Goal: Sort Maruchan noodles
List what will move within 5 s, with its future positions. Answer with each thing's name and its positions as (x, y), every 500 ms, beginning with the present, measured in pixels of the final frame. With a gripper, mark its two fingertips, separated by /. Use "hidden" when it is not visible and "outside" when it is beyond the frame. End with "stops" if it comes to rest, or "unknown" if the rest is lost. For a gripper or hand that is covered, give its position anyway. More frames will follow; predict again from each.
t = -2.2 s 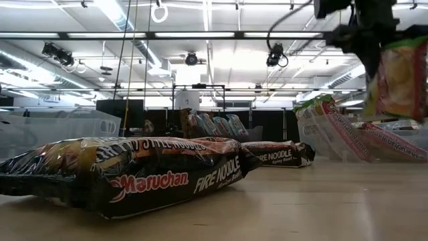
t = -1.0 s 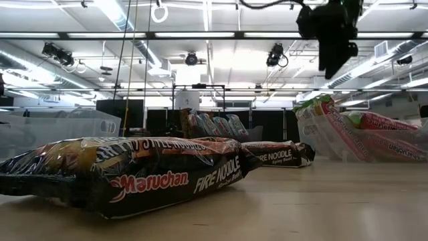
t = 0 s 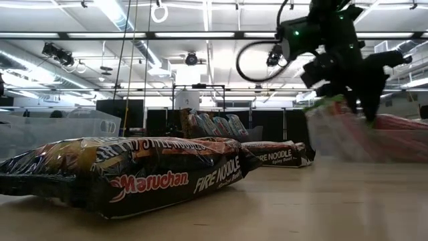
pink and green ramen packet: (400, 129) (408, 130) (409, 130) (414, 127) (416, 129) (421, 124) (415, 125) (397, 117) (383, 111) (379, 112) (392, 120)
pink and green ramen packet: (401, 144) (408, 145) (410, 145) (411, 145) (412, 145) (414, 144) (411, 142) (384, 131) (363, 118) (353, 116) (361, 122)
pink and green ramen packet: (344, 128) (355, 129) (358, 129) (359, 129) (357, 129) (357, 129) (350, 127) (335, 118) (333, 123) (332, 128) (331, 128)
clear plastic bin: (379, 138) (388, 139) (390, 139) (391, 139) (391, 139) (392, 139) (388, 137) (383, 137) (382, 138) stops
robot's left gripper: outside outside outside outside outside outside outside outside (171, 2)/outside (226, 10)/outside (269, 69)/(277, 61)
robot's right gripper: (371, 121)/(354, 125) (362, 115)/(346, 119) (379, 111)/(363, 116) (384, 120)/(368, 124) (379, 127)/(365, 130) (389, 148)/(373, 149) (375, 149)/(374, 149) (357, 109)/(357, 109) (348, 92)/(348, 92) (341, 91)/(341, 91) (362, 94)/(362, 94)

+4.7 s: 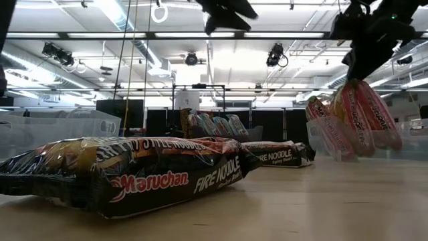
pink and green ramen packet: (379, 114) (401, 123) (405, 123) (404, 124) (404, 126) (393, 128) (352, 130) (342, 130) stops
pink and green ramen packet: (352, 118) (366, 124) (370, 122) (373, 124) (376, 126) (368, 127) (328, 129) (318, 129) (312, 130) (312, 128) (314, 127)
pink and green ramen packet: (330, 128) (331, 128) (338, 127) (342, 129) (347, 132) (341, 133) (302, 132) (292, 133) (284, 128) (284, 126) (285, 124)
black Fire Noodle packet: (273, 154) (273, 154) (273, 154) (273, 154) (273, 154) (267, 154) (241, 154) (233, 154) (229, 154) stops
clear plastic bin: (377, 139) (379, 139) (380, 139) (380, 139) (380, 139) (372, 139) (334, 139) (323, 139) (324, 139) (327, 139) (330, 139)
robot's left gripper: (249, 29)/(254, 18) (282, 98)/(290, 93) (311, 107)/(320, 102) (334, 105)/(347, 99) (285, 70)/(293, 63) (225, 25)/(231, 17) (200, 75)/(205, 69) (245, 132)/(251, 132) (260, 136)/(266, 135) (271, 128)/(278, 127) (242, 115)/(247, 113)
robot's right gripper: (345, 90)/(344, 90) (371, 98)/(371, 98) (373, 83)/(369, 87) (331, 88)/(329, 90) (410, 90)/(404, 94) outside/(419, 128) (368, 120)/(361, 122) (365, 138)/(359, 138) (347, 137)/(341, 136) (341, 137)/(335, 138) (361, 85)/(351, 90)

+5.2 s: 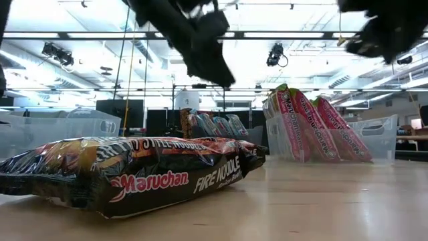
pink and green ramen packet: hidden hidden hidden hidden hidden (354, 84) (351, 116) (362, 119) (362, 120) (370, 120) (377, 120)
robot's left gripper: (230, 87)/(234, 83) (214, 12)/outside outside outside outside outside outside (217, 14)/outside (210, 49)/(217, 35) (231, 100)/(241, 91) (243, 132)/(250, 125)
robot's right gripper: (402, 55)/(386, 67) outside outside outside (414, 45)/(413, 46) (349, 52)/(349, 52) (340, 85)/(340, 85) (355, 88)/(355, 88) (375, 91)/(365, 89) (380, 45)/(360, 49) (355, 49)/(348, 56)

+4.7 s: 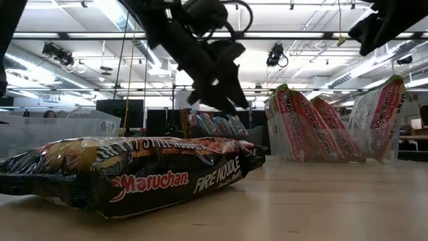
black Fire Noodle packet: (228, 154) hidden hidden hidden hidden hidden hidden hidden hidden (181, 100) (148, 35)
robot's left gripper: (237, 113)/(247, 106) (248, 142)/(254, 138) (197, 136)/(198, 132) (215, 141)/(214, 137) (210, 146)/(201, 142) (201, 158)/(191, 155) (195, 148)/(185, 143) (190, 164)/(182, 161) (173, 135)/(173, 135) (178, 61)/(178, 61) outside
robot's right gripper: (378, 47)/(364, 55) (345, 50)/(340, 56) (343, 55)/(340, 62) (340, 59)/(337, 65) (339, 61)/(339, 68) (324, 62)/(325, 71) (319, 62)/(321, 71) (318, 62)/(320, 71) (314, 59)/(315, 67) (312, 62)/(311, 68) (319, 58)/(314, 65)

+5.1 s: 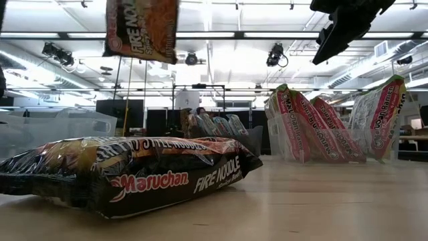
black Fire Noodle packet: (142, 21) (49, 62) (68, 91) (86, 120) (104, 118) (114, 119) stops
clear plastic bin: (47, 137) (47, 137) (48, 137) (50, 137) (64, 137) stops
robot's left gripper: outside (58, 22)/(58, 22) (62, 67)/(62, 67) (103, 85)/(103, 85) (112, 86)/(112, 86) (120, 92)/(124, 90) (126, 91)/(136, 83) (126, 32)/(127, 18) outside outside outside
robot's right gripper: (320, 58)/(314, 64) (321, 56)/(314, 63) (316, 56)/(312, 63) (315, 55)/(313, 64) (311, 57)/(310, 65) (303, 54)/(302, 62) (302, 52)/(301, 61) (302, 52)/(301, 61) (303, 44)/(302, 52) outside outside

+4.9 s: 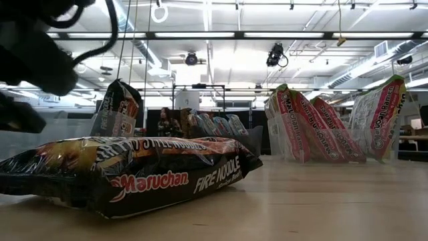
black Fire Noodle packet: (116, 119) (116, 119) (116, 119) (116, 119) (116, 119) (117, 119) (123, 120) (136, 122) (142, 121) stops
black Fire Noodle packet: hidden hidden hidden hidden (54, 76) (69, 103) (90, 117) (110, 124) (114, 125) stops
clear plastic bin: (66, 137) (66, 137) (66, 137) (66, 137) (66, 137) (66, 137) (73, 137) (88, 137) (93, 137) stops
robot's left gripper: outside outside outside (29, 32)/(29, 32) (48, 57)/(48, 57) (69, 85)/(69, 85) (101, 96)/(101, 96) (140, 105)/(151, 99) (160, 44)/(166, 28) (73, 17)/outside (93, 99)/outside
robot's right gripper: outside outside outside/(345, 6) outside/(334, 11) (335, 5)/(332, 18) (331, 15)/(328, 27) (311, 5)/(306, 20) (313, 10)/(306, 25) (307, 6)/(300, 21) outside outside

